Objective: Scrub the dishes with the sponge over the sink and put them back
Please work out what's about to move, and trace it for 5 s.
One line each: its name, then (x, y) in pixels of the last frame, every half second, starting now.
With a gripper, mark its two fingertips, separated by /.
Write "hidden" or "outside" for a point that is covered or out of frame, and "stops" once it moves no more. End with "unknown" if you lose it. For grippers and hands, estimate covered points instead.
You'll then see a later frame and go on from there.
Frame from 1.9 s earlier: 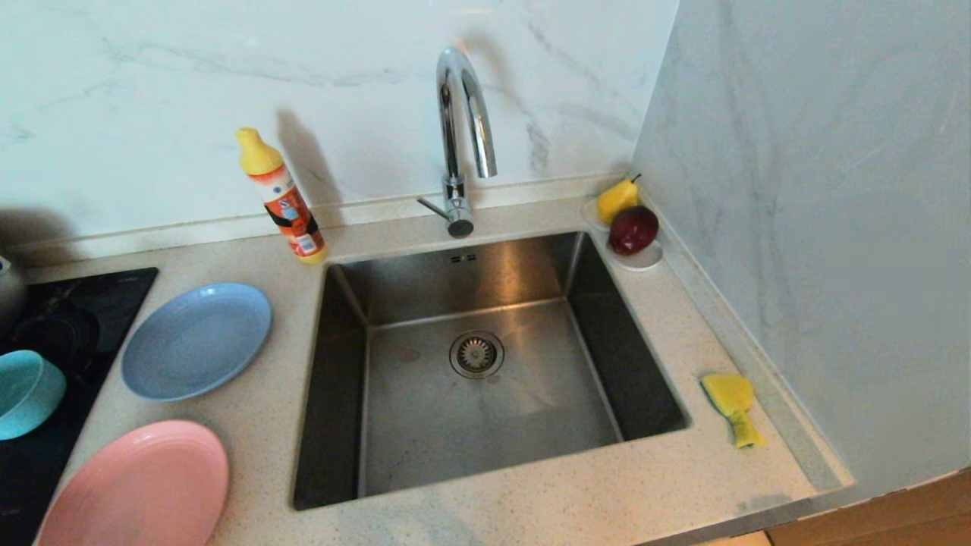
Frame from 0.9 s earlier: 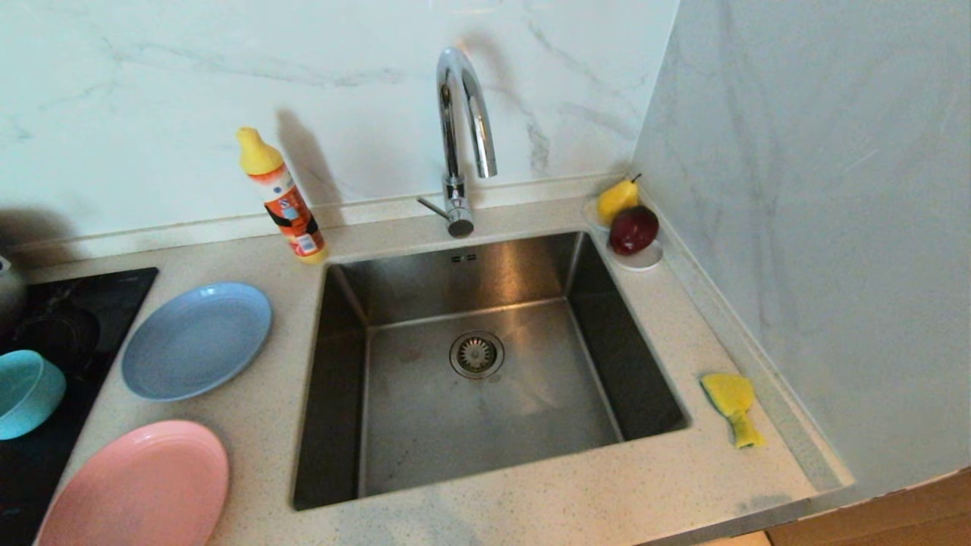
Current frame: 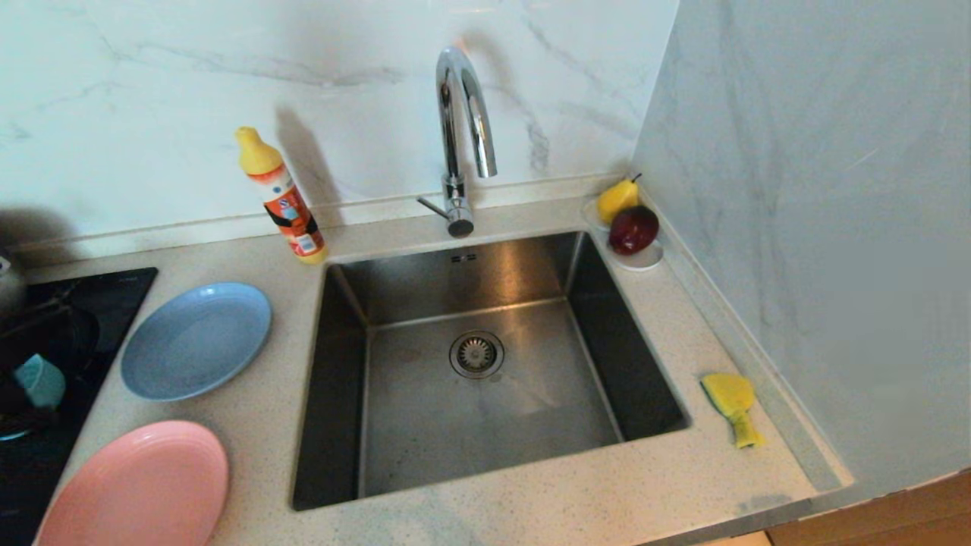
robot's left gripper: (61, 313)/(63, 313) (196, 270)/(197, 270) (210, 282)/(249, 278) (219, 275)/(279, 266) (239, 264)/(303, 254) (247, 252)/(311, 240) (258, 244)/(320, 232) (263, 228)/(323, 216) (271, 220)/(329, 209) (274, 216)/(331, 206) (287, 215)/(317, 210)

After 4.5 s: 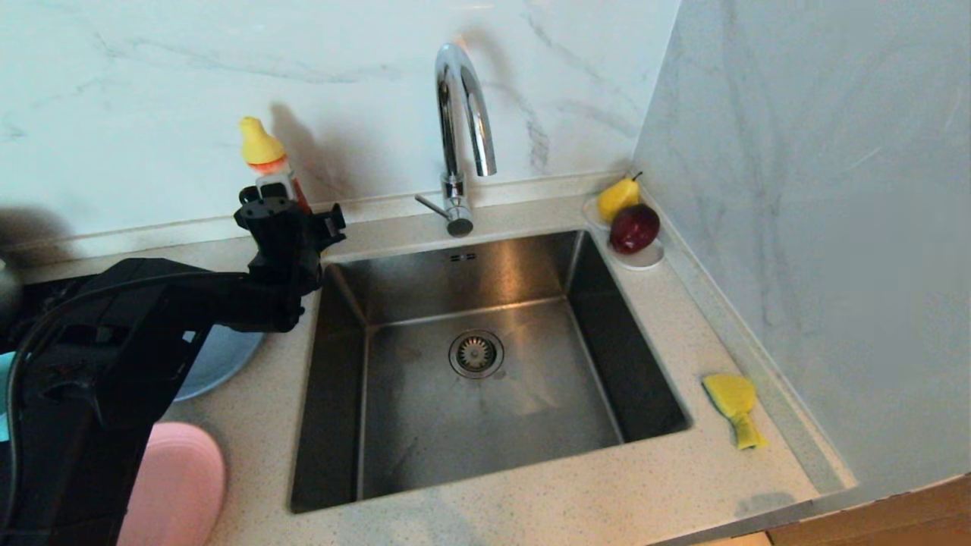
dish soap bottle with yellow cap: (285, 190) (290, 188) (276, 176) (246, 156) (175, 105) (100, 48) (76, 14) (126, 11) (228, 4) (381, 7) (494, 46)
robot's left gripper: (274, 216)/(330, 206) (288, 216)/(317, 210) (279, 212)/(309, 205) (250, 192)/(283, 184) (188, 155)/(231, 149) (110, 97)/(172, 99) (79, 39)/(150, 47) (153, 19)/(222, 32) outside outside (495, 22)/(554, 47)

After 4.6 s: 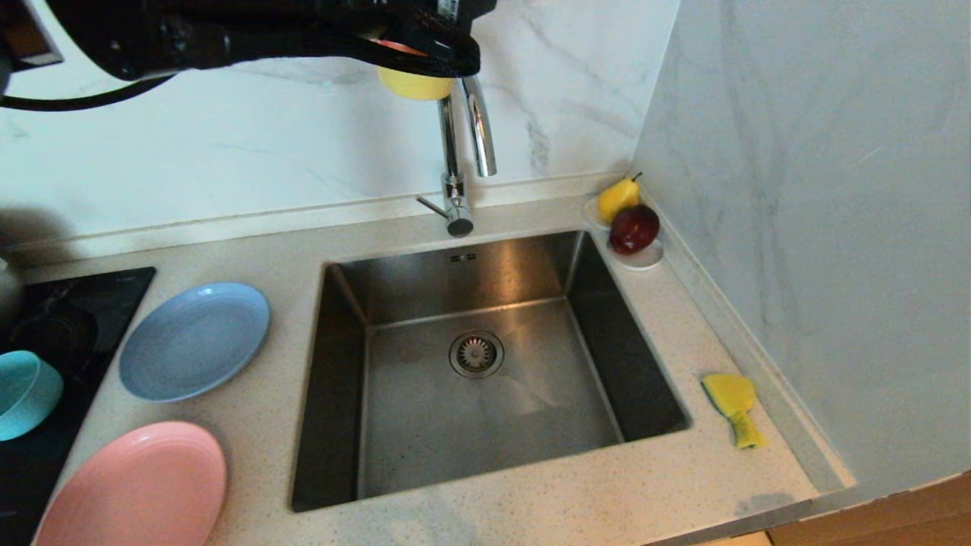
dish soap bottle with yellow cap: (413, 8) (514, 56) (615, 105) (709, 157) (701, 240) (694, 292) (690, 317) (685, 341) (681, 364) (677, 376) (675, 389)
robot's left gripper: outside (509, 38)/(566, 64) (583, 121)/(633, 152) (620, 201)/(662, 233) (613, 257)/(647, 293) (615, 296)/(643, 332) (618, 321)/(641, 356) (622, 337)/(642, 373) (616, 352)/(632, 388) (610, 355)/(622, 391) (612, 366)/(621, 401)

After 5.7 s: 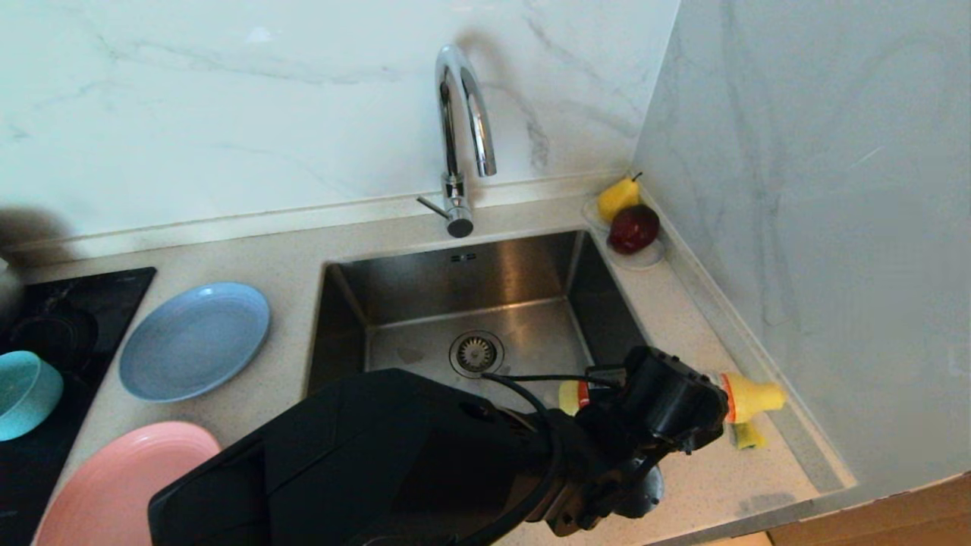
dish soap bottle with yellow cap: (669, 399) (663, 395) (660, 397) (656, 393) (652, 388) (647, 386) (643, 383) (641, 382) (641, 382) (643, 375) (649, 350)
robot's left gripper: (609, 368)/(614, 404) (605, 363)/(608, 398) (603, 365)/(606, 400) (599, 361)/(601, 395) (597, 353)/(599, 386) (595, 352)/(597, 385) (587, 351)/(588, 382) (587, 353)/(588, 385) (587, 353)/(589, 384) (589, 348)/(592, 379) (588, 332)/(599, 362)

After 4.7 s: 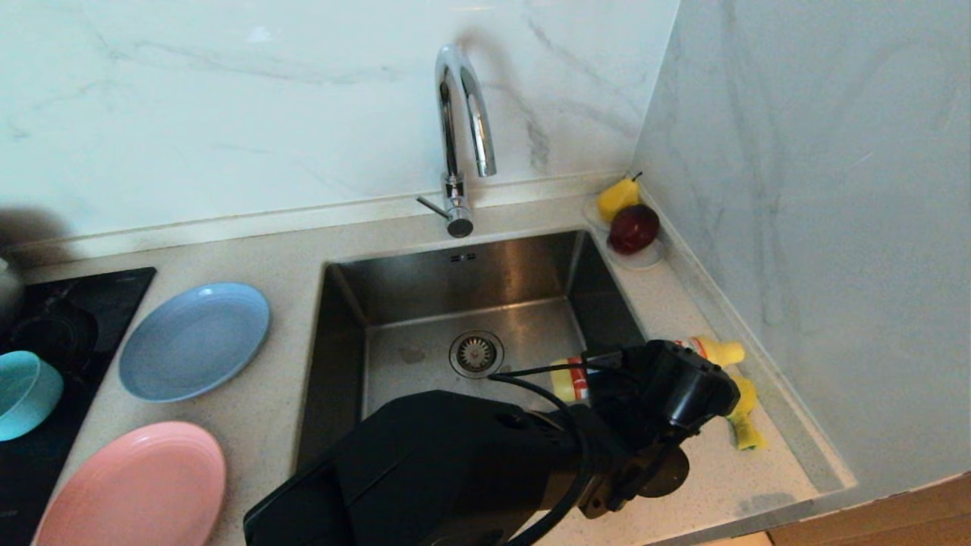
dish soap bottle with yellow cap: (645, 369) (652, 333) (674, 273) (705, 179) (624, 94) (529, 14) (337, 0) (263, 23) (189, 45) (206, 84) (238, 126)
robot's left gripper: (589, 341)/(595, 372) (589, 321)/(604, 350) (604, 280)/(631, 308) (627, 210)/(667, 237) (592, 101)/(644, 120) (495, 7)/(554, 11) outside outside (163, 83)/(213, 76) (201, 135)/(244, 127) (236, 171)/(273, 163)

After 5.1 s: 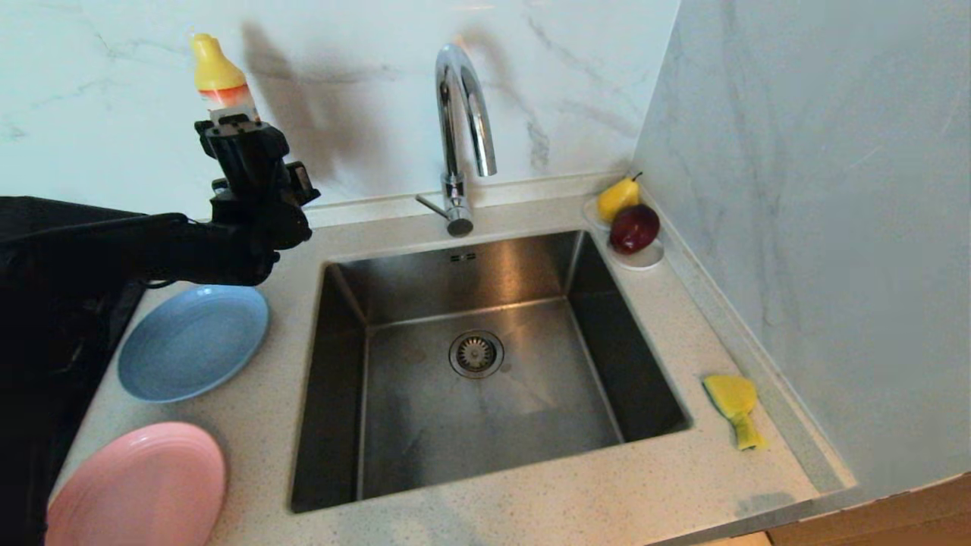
dish soap bottle with yellow cap: (247, 133) (271, 158) (284, 174) (290, 186) (285, 188) (280, 189) (281, 193) (279, 190) (275, 183) (280, 190) (284, 194)
robot's left gripper: (242, 178)/(278, 170) (264, 198)/(296, 189) (273, 209)/(303, 201) (277, 219)/(306, 210) (275, 225)/(304, 216) (268, 220)/(297, 209) (271, 229)/(300, 219) (263, 222)/(292, 211) (259, 213)/(289, 202) (264, 220)/(294, 210) (268, 226)/(297, 216)

